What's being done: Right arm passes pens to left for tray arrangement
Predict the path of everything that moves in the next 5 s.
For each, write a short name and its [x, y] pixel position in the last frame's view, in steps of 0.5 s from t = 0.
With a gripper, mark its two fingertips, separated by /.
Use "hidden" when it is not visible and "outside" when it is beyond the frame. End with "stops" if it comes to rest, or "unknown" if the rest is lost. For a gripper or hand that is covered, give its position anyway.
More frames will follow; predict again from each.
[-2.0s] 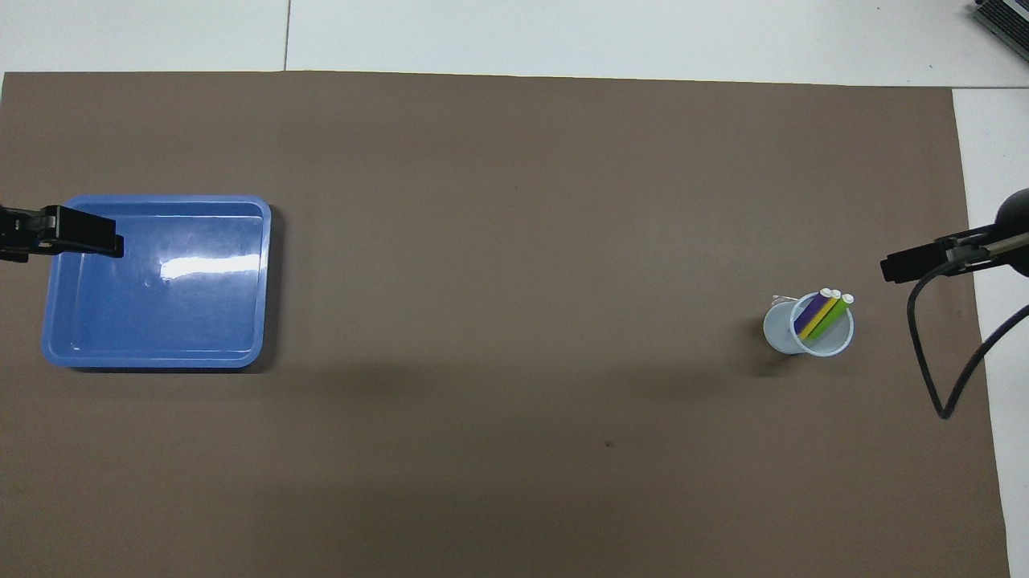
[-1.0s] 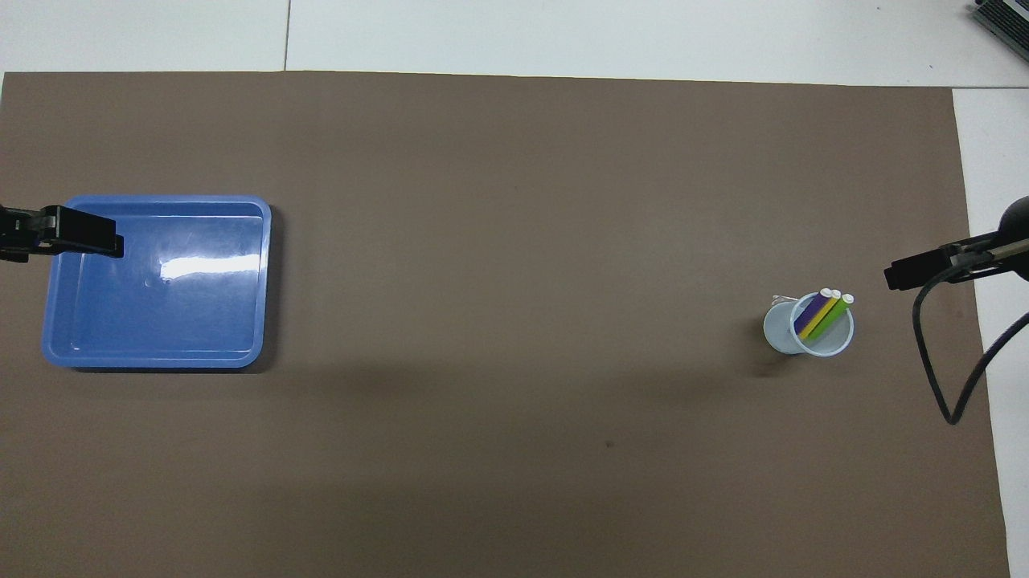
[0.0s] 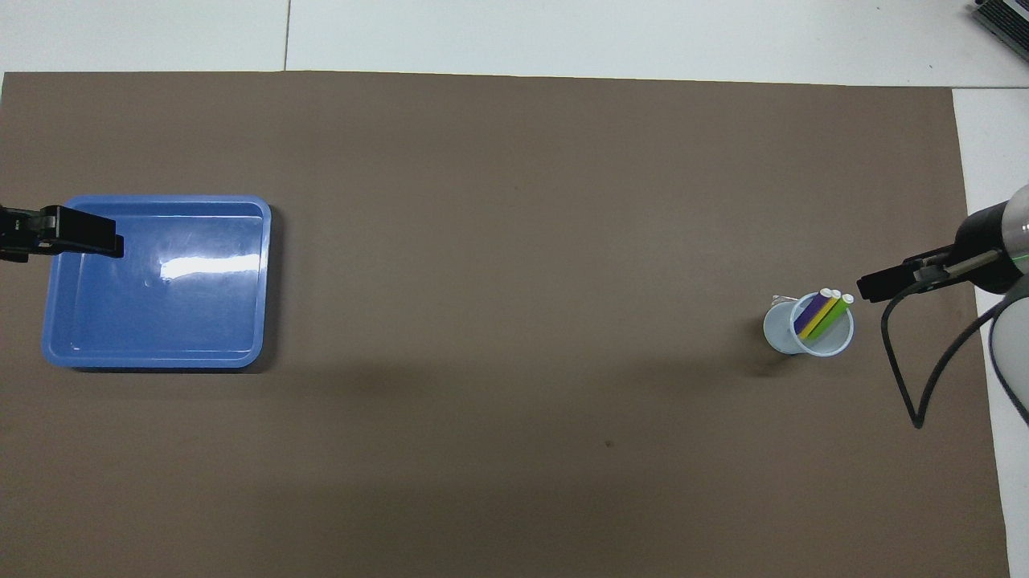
green pen: [826, 320] [826, 320] [826, 320] [826, 320] [826, 320] [828, 320] [829, 320] [833, 318] [848, 320] [800, 312] [654, 288]
robot's left gripper: [113, 246]/[23, 251] [115, 246]/[25, 251] [122, 253]/[33, 258] [122, 254]/[32, 258] [166, 286]/[88, 293] [231, 319]/[159, 336] [297, 296]/[250, 352] [328, 279]/[313, 354] [342, 285]/[331, 364] [357, 285]/[349, 368] [379, 267]/[382, 353]
robot's right gripper: [940, 264]/[865, 287] [911, 262]/[857, 300] [868, 257]/[847, 314] [856, 276]/[840, 327] [849, 286]/[833, 330] [849, 290]/[836, 327] [845, 300]/[840, 315] [850, 300]/[846, 311] [883, 299]/[877, 310] [847, 299]/[836, 305] [692, 275]/[680, 273]

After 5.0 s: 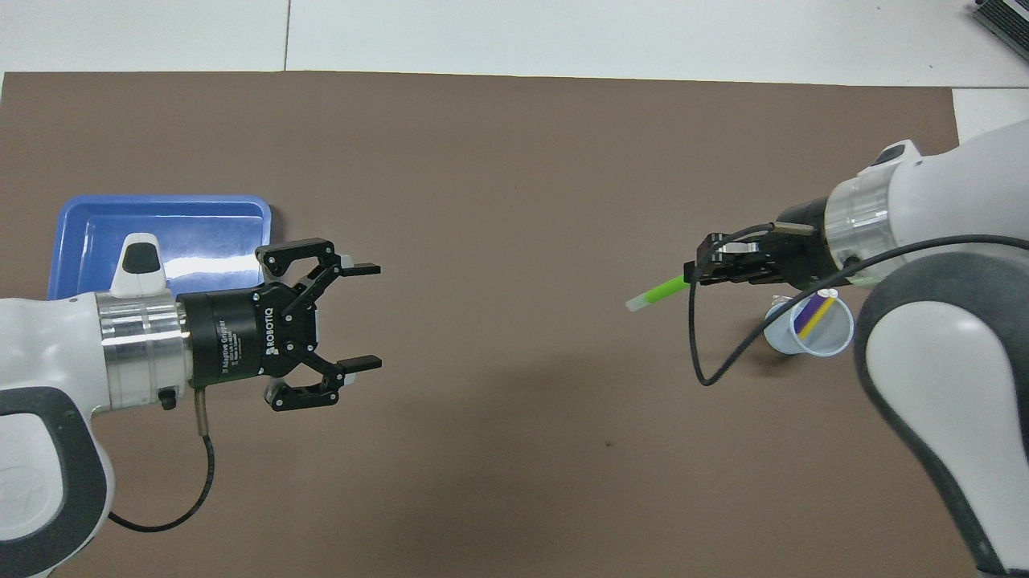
green pen: [664, 289] [557, 283] [511, 280] [482, 289] [486, 289] [491, 294] [497, 299] [499, 299] [501, 299] [510, 305] [525, 322]
robot's left gripper: [372, 269]/[373, 355] [422, 269]/[435, 357] [460, 277]/[480, 359] [479, 275]/[501, 349] [482, 276]/[501, 339] [487, 277]/[502, 326] [497, 282]/[502, 300] [501, 283]/[507, 301] [503, 282]/[509, 299] [506, 284]/[511, 301] [529, 303]/[533, 319]
robot's right gripper: [706, 276]/[693, 275] [597, 278]/[586, 270] [550, 280]/[540, 270] [519, 288]/[509, 278] [520, 288]/[510, 278] [523, 287]/[514, 276] [528, 287]/[519, 276] [534, 288]/[524, 278] [536, 287]/[526, 276] [538, 290]/[525, 275] [561, 306]/[514, 255]

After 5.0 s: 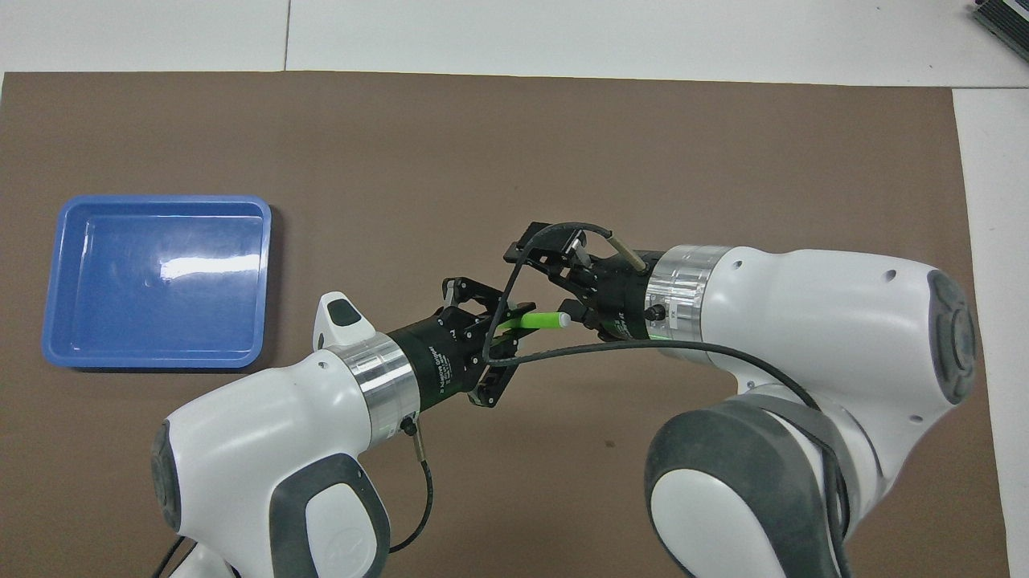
green pen: [526, 323] [526, 323] [522, 337] [484, 343] [403, 352] [313, 352] [248, 335] [221, 316] [217, 300] [228, 292] [227, 291]
robot's left gripper: [529, 303]/[533, 319] [528, 306]/[531, 321] [526, 318]/[525, 333] [493, 326]/[489, 339] [411, 344]/[400, 352] [319, 351]/[306, 354] [251, 339]/[238, 339] [229, 314]/[216, 314] [230, 299]/[218, 299] [240, 292]/[228, 292] [237, 291]/[225, 290]
robot's right gripper: [562, 306]/[514, 255] [642, 292]/[586, 264] [732, 295]/[667, 294] [841, 283]/[785, 314] [840, 292]/[805, 317] [837, 267]/[803, 295] [837, 268]/[803, 294] [829, 280]/[800, 301] [828, 290]/[805, 306] stops

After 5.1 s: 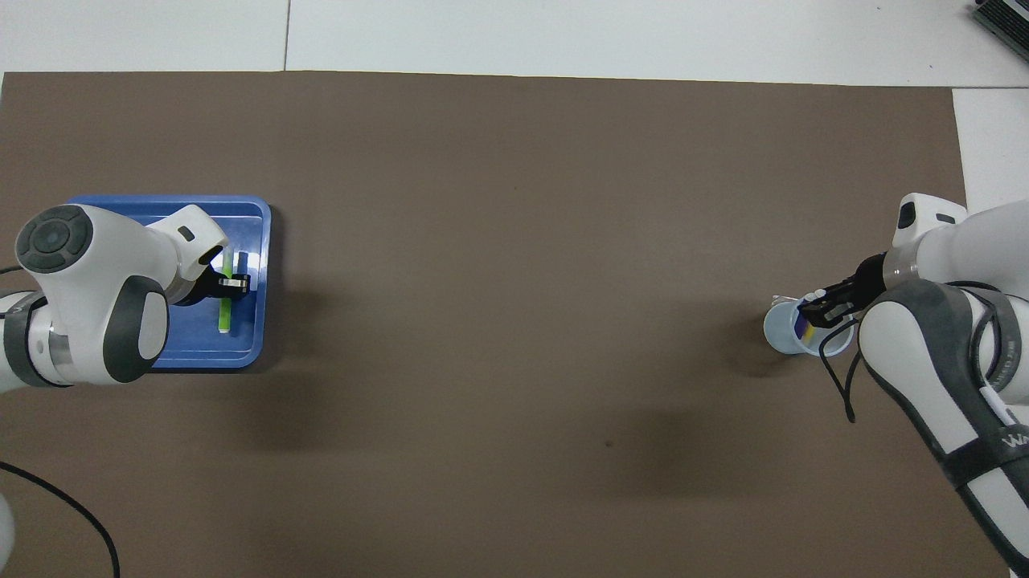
yellow pen: [815, 321] [815, 323] [817, 325] [834, 335] [857, 329] [735, 293] [620, 260] [555, 246] [531, 257] stops
robot's left gripper: [237, 290]/[224, 290] [254, 288]/[200, 290] [263, 264]/[209, 275] [269, 253]/[212, 269] [312, 236]/[257, 273] [343, 203]/[314, 273] [406, 180]/[402, 262] [469, 198]/[474, 281] [515, 218]/[525, 297] [522, 223]/[537, 300] [524, 229]/[539, 299]
robot's right gripper: [830, 294]/[806, 311] [825, 299]/[816, 305] [827, 306]/[818, 312] [867, 320]/[858, 327] [900, 310]/[889, 316] [768, 280]/[756, 278] [651, 258]/[643, 249] [592, 251]/[586, 240] [567, 267]/[561, 256] stops

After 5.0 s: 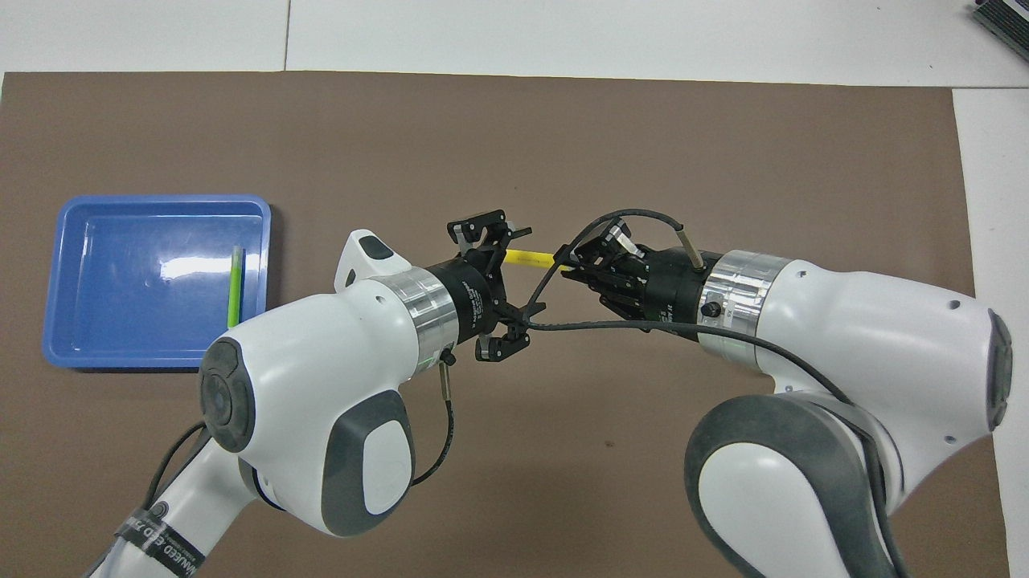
yellow pen: [529, 258] [529, 258] [531, 259] [533, 264] [539, 270] [543, 293] [455, 312] [314, 308] [200, 298] [140, 289] [151, 283]
robot's left gripper: [525, 230]/[539, 299] [527, 229]/[542, 295] [538, 240]/[546, 280] [544, 248]/[547, 264] [545, 250]/[547, 265] [554, 278]/[554, 292] [472, 313]/[463, 323] [326, 318]/[314, 322] [207, 310]/[194, 310] [146, 301]/[133, 300] [160, 292]/[148, 292]
robot's right gripper: [567, 267]/[561, 256] [567, 267]/[561, 256] [568, 266]/[562, 256] [568, 268]/[562, 257] [569, 268]/[563, 257] [592, 296]/[562, 247] [728, 337]/[668, 316] [848, 327]/[781, 334] [895, 297]/[836, 314] [872, 285]/[834, 292] [847, 294]/[814, 293]

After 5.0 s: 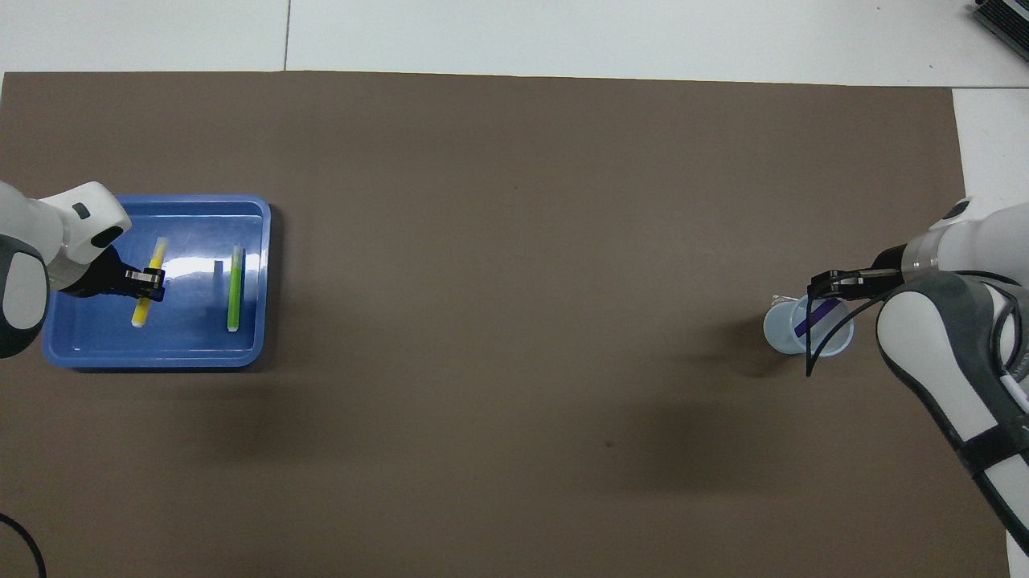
yellow pen: [150, 283] [169, 286] [178, 288] [172, 289] [174, 289] [174, 289] [174, 289] [174, 289] hidden hidden hidden
purple pen: [818, 316] [813, 316] [811, 317] [825, 317] [828, 312] [736, 298] [617, 263] [531, 241] [489, 226] stops
robot's left gripper: [157, 293]/[146, 292] [178, 293]/[167, 292] [185, 297]/[174, 297] [198, 299]/[154, 297] [197, 280]/[141, 282] [224, 246]/[170, 269] [293, 217]/[249, 274] [342, 193]/[330, 270] [396, 186]/[410, 265] [458, 180]/[467, 263] [478, 187]/[485, 266]
robot's right gripper: [850, 293]/[813, 292] [841, 300]/[818, 299] [834, 302]/[824, 302] [853, 299]/[842, 299] [863, 290]/[851, 291] [777, 280]/[766, 275] [655, 252]/[647, 242] [574, 240]/[569, 227] [530, 235]/[527, 221] stops

